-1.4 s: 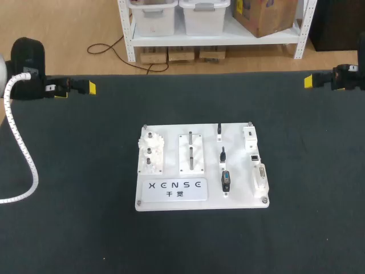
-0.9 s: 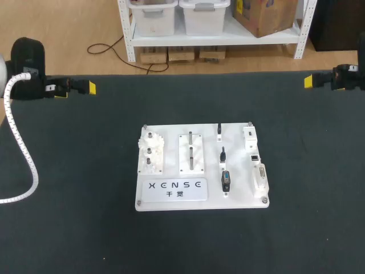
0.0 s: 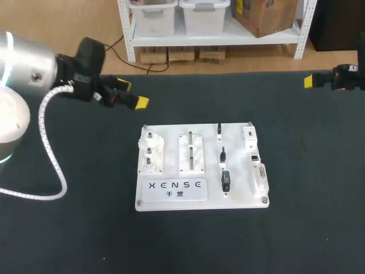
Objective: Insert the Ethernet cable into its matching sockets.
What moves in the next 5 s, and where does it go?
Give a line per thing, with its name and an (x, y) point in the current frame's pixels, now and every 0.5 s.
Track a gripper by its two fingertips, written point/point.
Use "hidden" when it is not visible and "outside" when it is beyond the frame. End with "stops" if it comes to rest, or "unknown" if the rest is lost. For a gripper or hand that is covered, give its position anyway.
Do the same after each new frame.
robot's left gripper: (127, 87)/(144, 102) (159, 101)/(161, 127) (168, 121)/(166, 149) (175, 135)/(177, 165) (179, 136)/(179, 165) stops
robot's right gripper: (307, 84)/(332, 86) (307, 84)/(332, 86) (307, 84)/(332, 86) (307, 84)/(332, 86) (307, 84)/(332, 86) (269, 104)/(294, 101) (226, 129)/(256, 125) (214, 148)/(248, 143) (209, 154)/(244, 148) (206, 154)/(241, 149) (213, 156)/(235, 153)

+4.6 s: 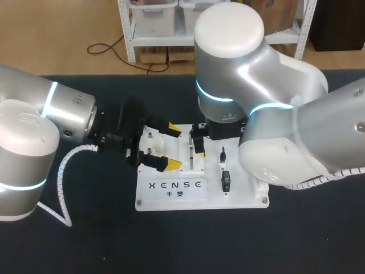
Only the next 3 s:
black Ethernet plug: (223, 155) (224, 155) (224, 154) (238, 146) (251, 146) (255, 148) (256, 150)
robot's right gripper: (206, 154)/(241, 149) (216, 156)/(233, 153) (222, 156)/(227, 155) (231, 145)/(236, 145) (251, 144)/(256, 144) (254, 150)/(259, 149) (255, 150)/(260, 149)

